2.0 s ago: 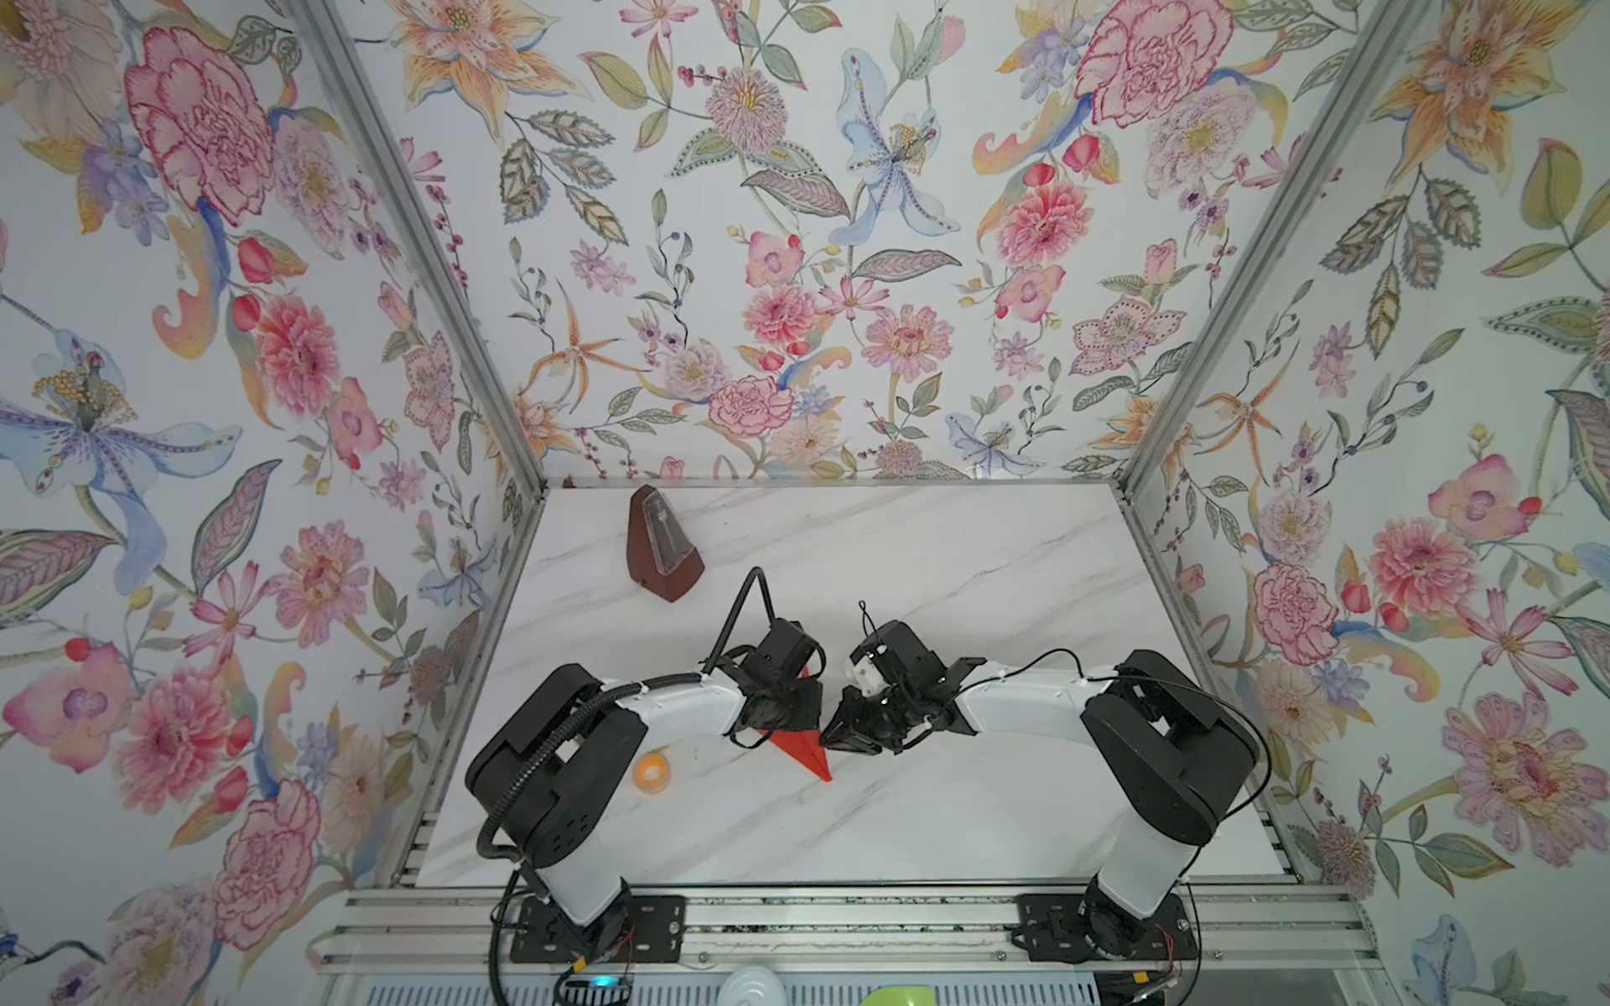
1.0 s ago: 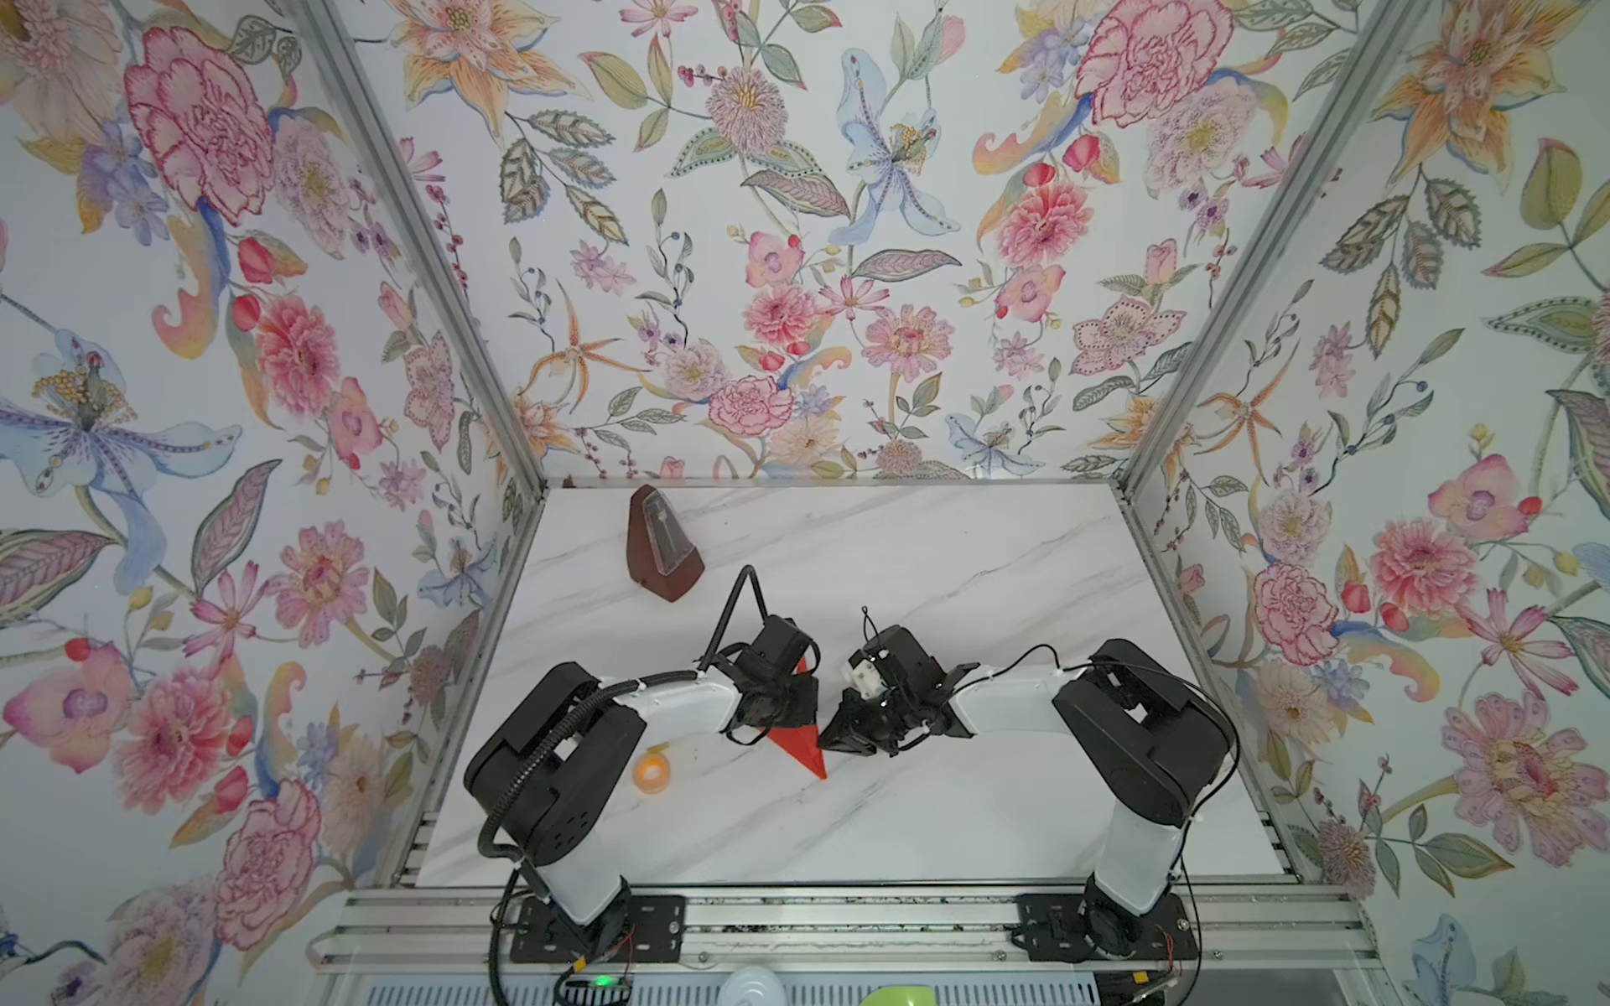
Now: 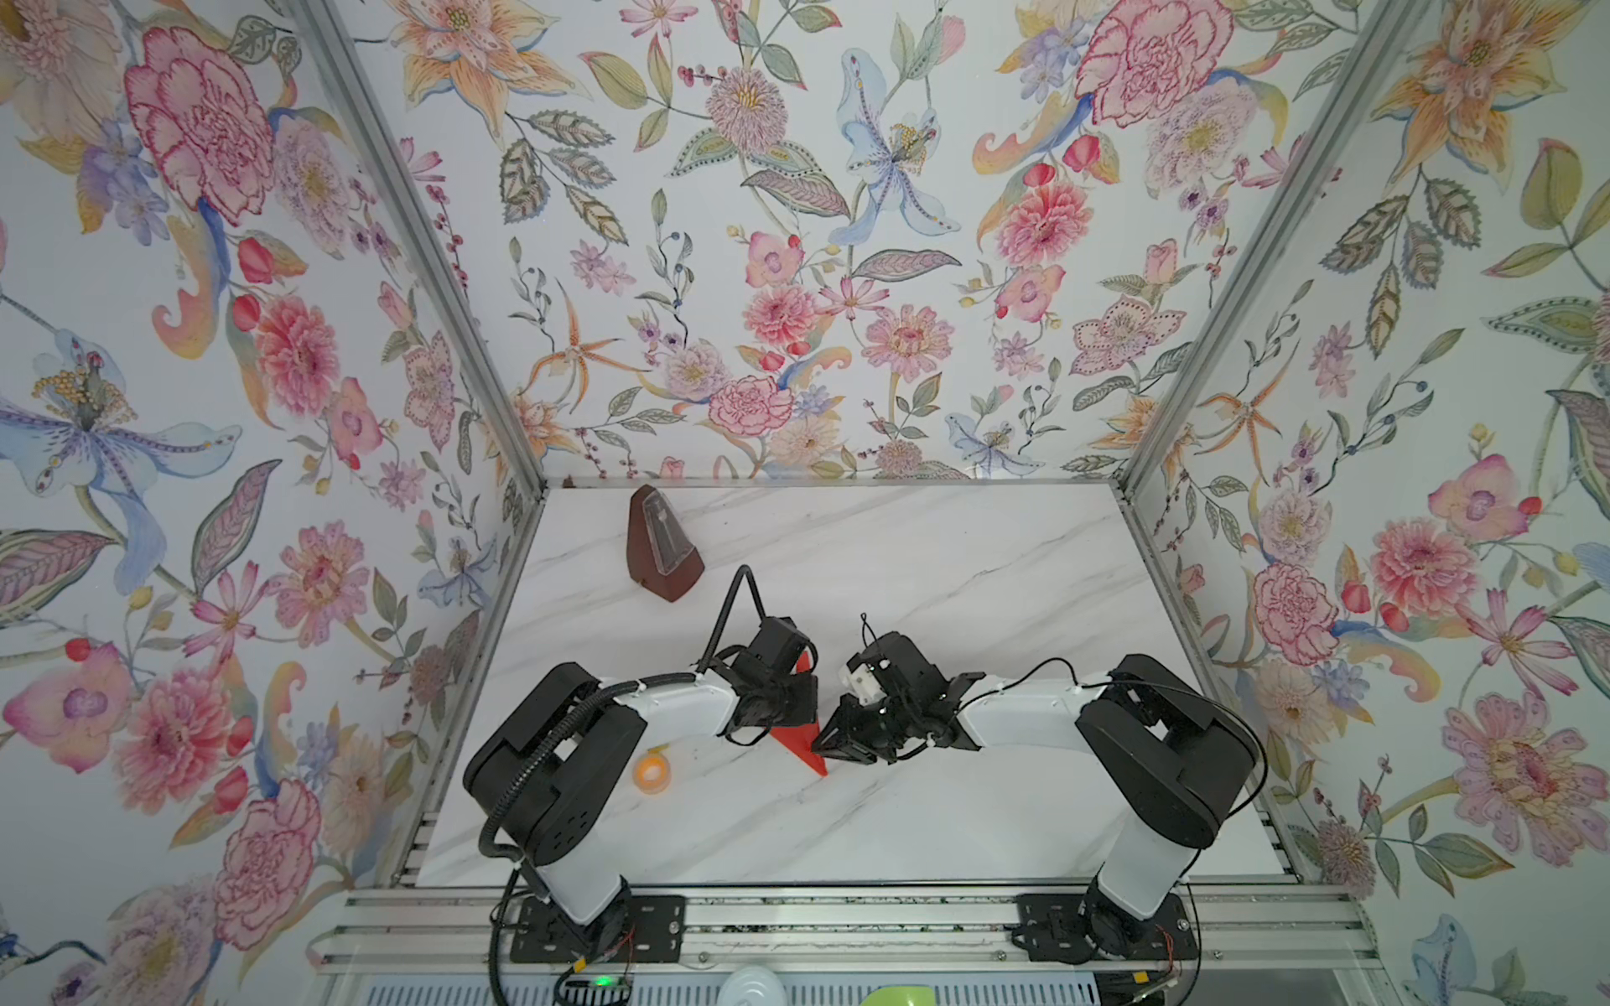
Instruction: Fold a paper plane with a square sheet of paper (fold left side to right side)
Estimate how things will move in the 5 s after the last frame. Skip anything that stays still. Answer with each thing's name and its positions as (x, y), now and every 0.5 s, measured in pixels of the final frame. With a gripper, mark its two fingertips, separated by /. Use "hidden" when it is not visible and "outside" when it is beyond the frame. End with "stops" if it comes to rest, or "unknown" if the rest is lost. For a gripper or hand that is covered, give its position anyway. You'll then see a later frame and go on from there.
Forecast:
robot's left gripper: (806, 705)/(806, 705) (807, 705)/(807, 705) (805, 705)/(805, 705) (803, 704)/(803, 704) (799, 701)/(799, 701) (804, 700)/(804, 700) (806, 695)/(806, 695) (807, 695)/(807, 695) (804, 694)/(807, 694) (801, 667)/(807, 667) (805, 689)/(806, 689)
robot's right gripper: (812, 748)/(819, 752) (812, 755)/(818, 758) (814, 759)/(817, 761) (811, 758)/(816, 761) (816, 760)/(816, 760) (816, 755)/(818, 756) (824, 730)/(830, 732) (808, 720)/(808, 720) stops

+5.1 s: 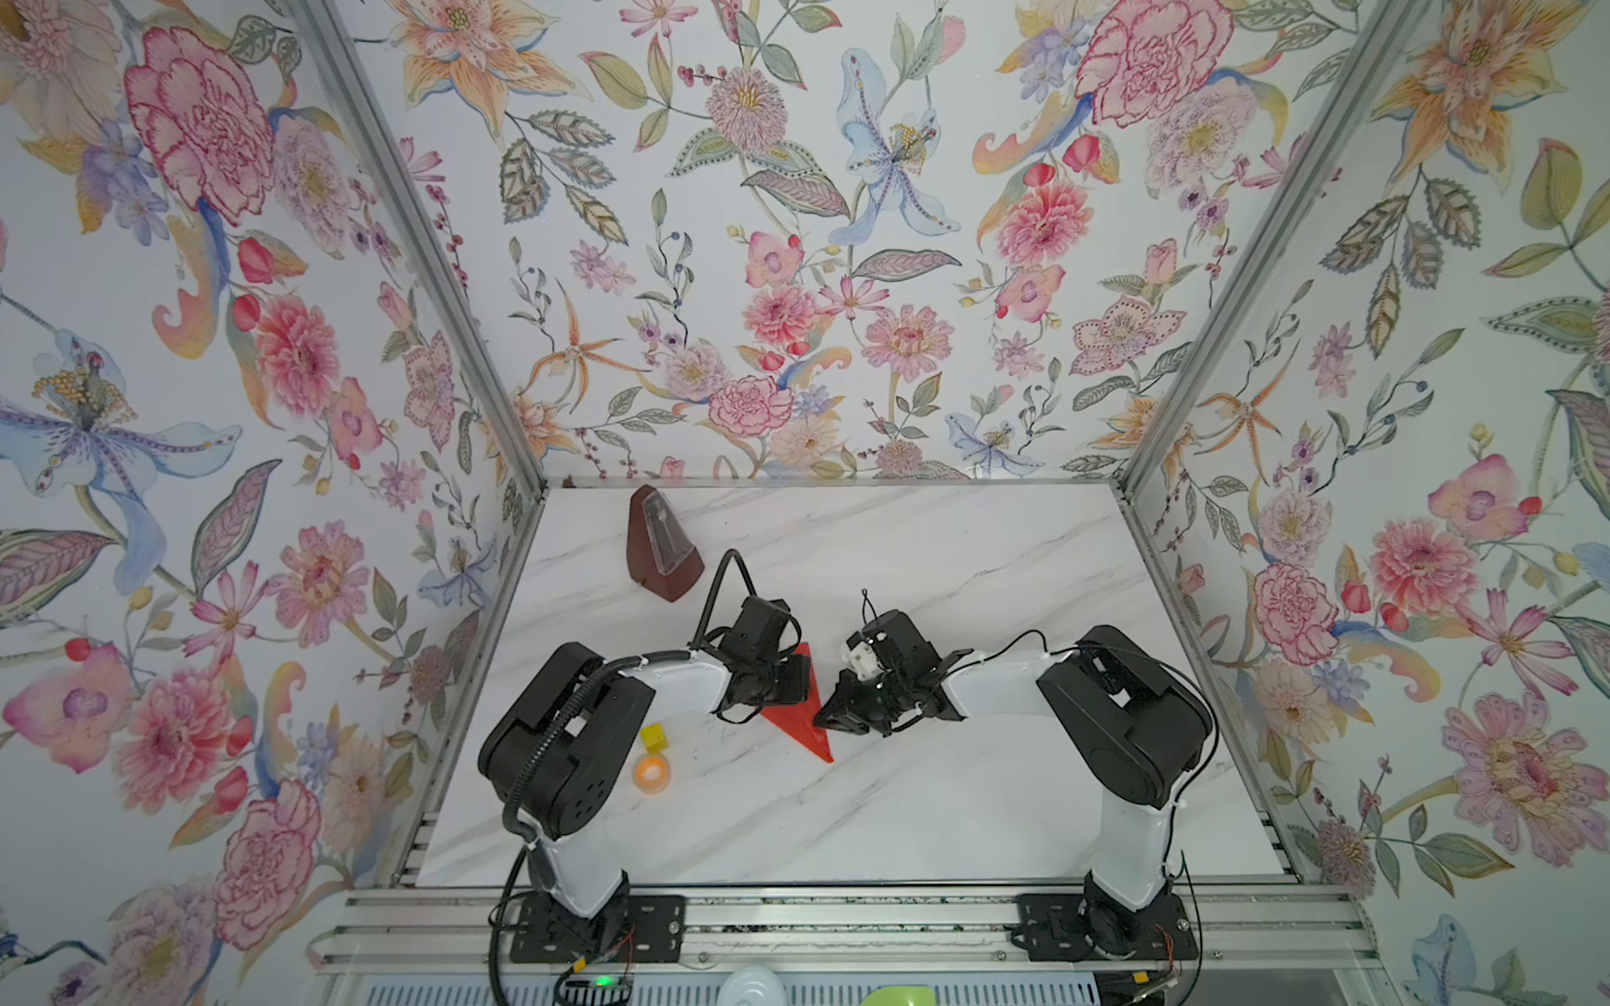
robot's left gripper: (804, 686)/(805, 686) (807, 684)/(807, 684) (807, 684)/(807, 684) (794, 683)/(797, 684) (811, 708)/(814, 709) (811, 715)/(811, 715) (782, 699)/(782, 699) (745, 682)/(745, 682) (718, 667)/(718, 667) (786, 678)/(786, 678) (786, 687)/(786, 687)

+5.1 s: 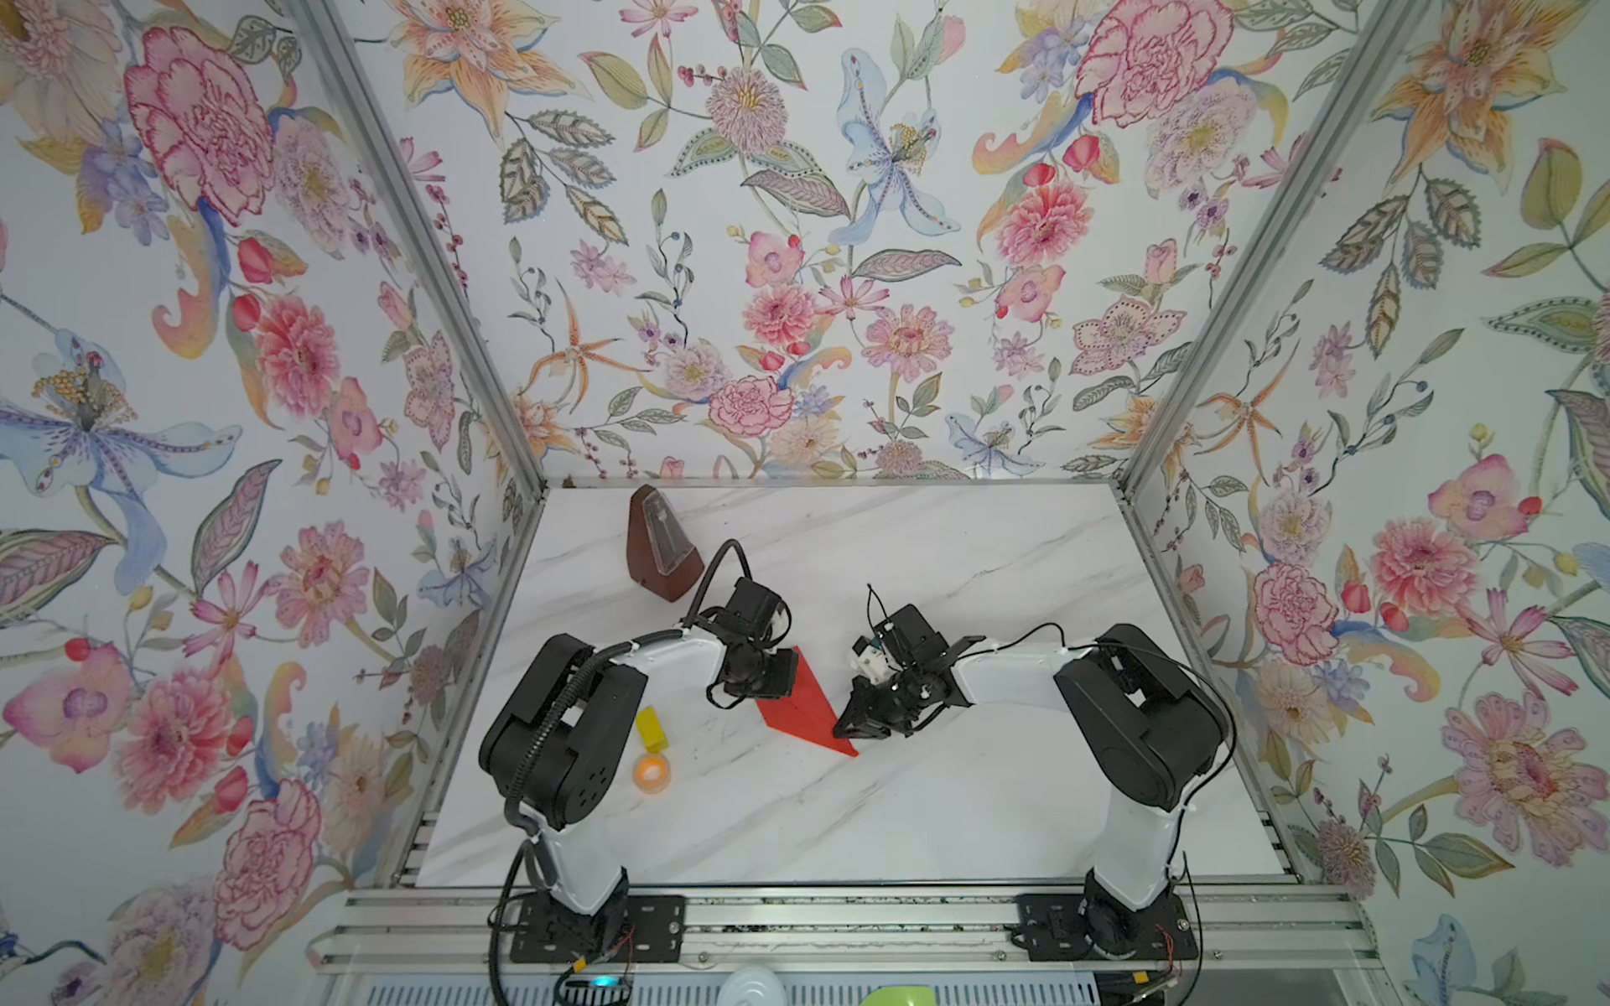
red folded paper: (795, 699) (799, 699) (825, 718) (836, 732) (835, 734) (851, 709) (906, 698) (911, 716) (872, 710) stops
robot's left gripper: (786, 686)/(786, 686) (787, 684)/(787, 684) (823, 693)/(823, 693) (840, 710)/(840, 710) (841, 709)/(841, 709) (833, 692)/(836, 694) (762, 621)/(782, 628) (721, 636)/(743, 637) (741, 665)/(764, 665) (814, 690)/(841, 692) (848, 698)/(878, 699)
robot's right gripper: (837, 737)/(837, 737) (858, 765)/(858, 765) (871, 715)/(880, 721) (857, 691)/(866, 699) (853, 714)/(858, 718) (866, 709)/(866, 709) (922, 648)/(923, 648) (872, 694)/(873, 693) (820, 685)/(838, 683) (930, 699)/(942, 703) (906, 731)/(906, 731)

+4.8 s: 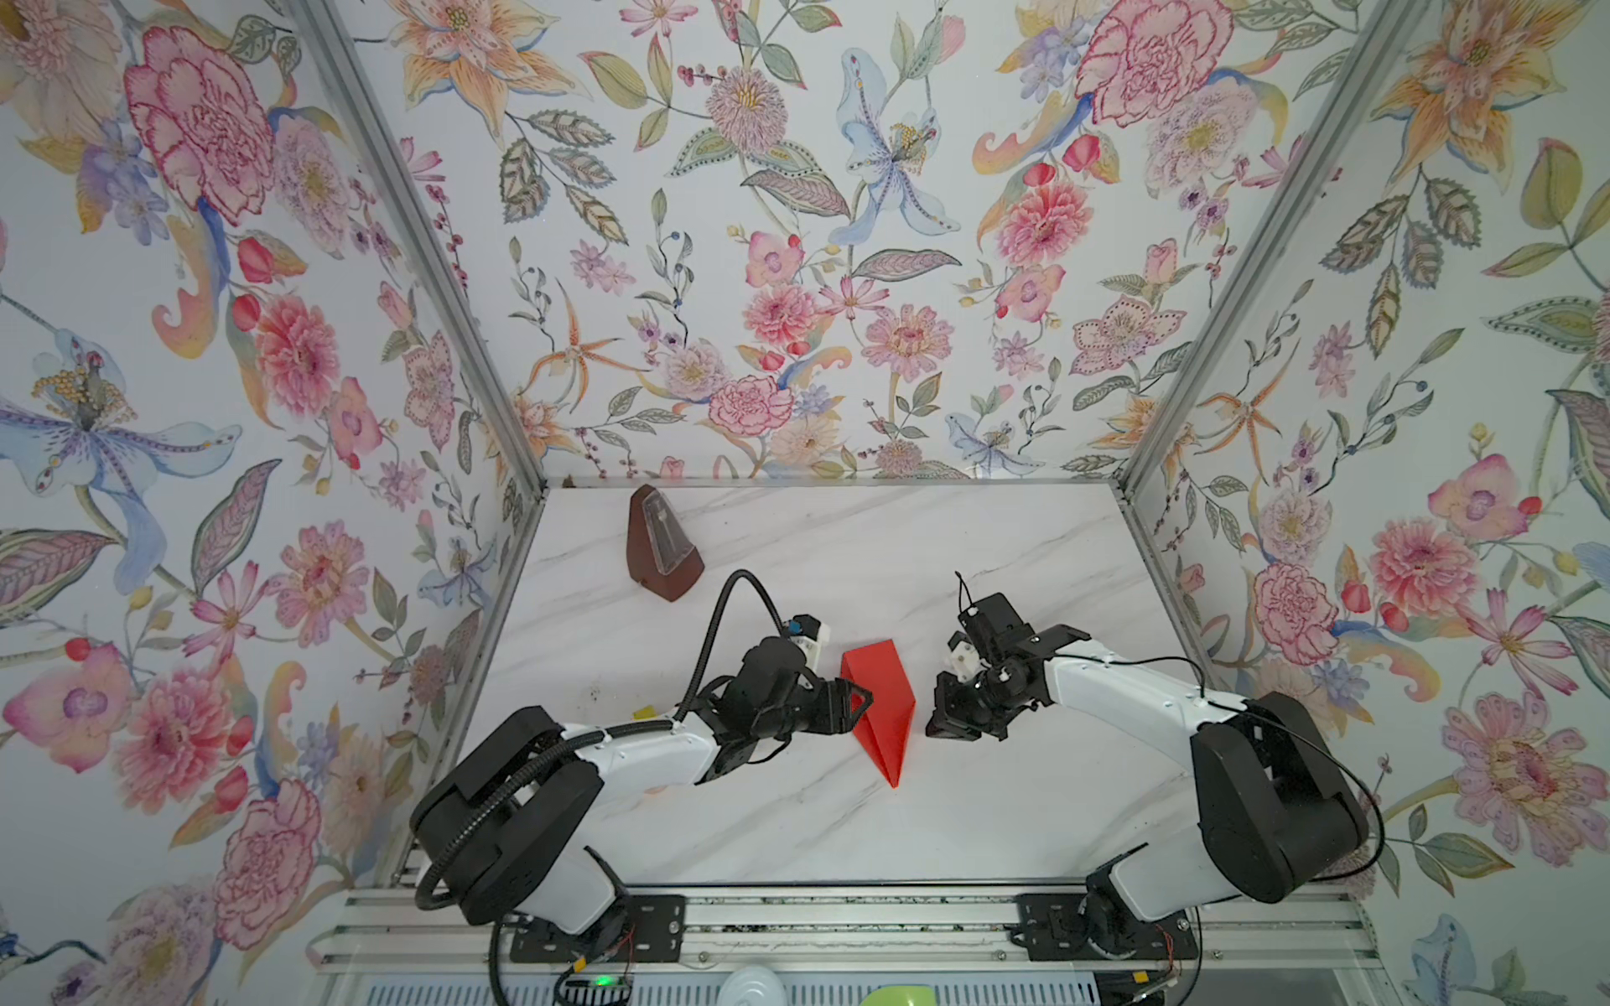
robot's left gripper: (841, 697)/(871, 698) (852, 710)/(880, 711) (864, 715)/(883, 715) (862, 724)/(880, 725) (860, 732)/(880, 732) (867, 731)/(873, 731) (859, 730)/(859, 730) (845, 737)/(845, 737) stops
robot's right gripper: (927, 733)/(927, 733) (893, 730)/(893, 730) (890, 730)/(890, 730) (890, 729)/(890, 729) (889, 731)/(890, 731) (889, 731)/(889, 731) (889, 715)/(893, 717) (894, 719)/(903, 726) (888, 720)/(890, 723) (877, 707)/(877, 707) (856, 714)/(856, 714)

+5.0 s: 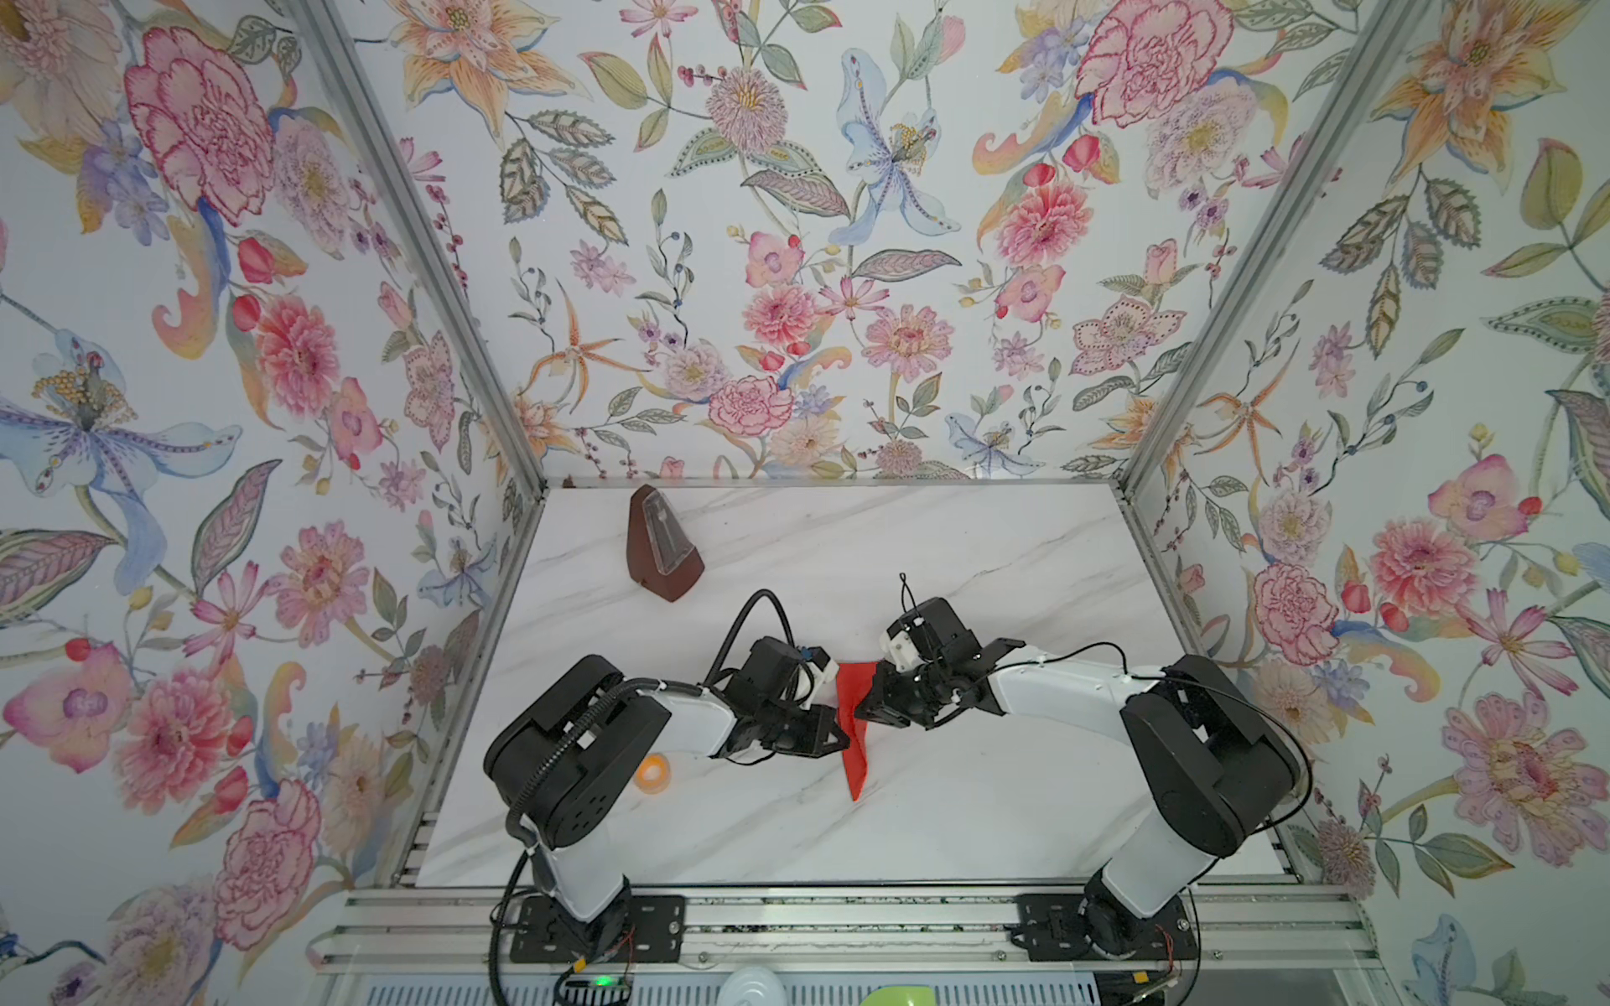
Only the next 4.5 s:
robot's right gripper: (856, 714)/(856, 714) (849, 713)/(849, 713) (864, 718)/(877, 725) (853, 748)/(863, 753) (847, 760)/(847, 760) (854, 737)/(864, 740) (863, 712)/(872, 716) stops

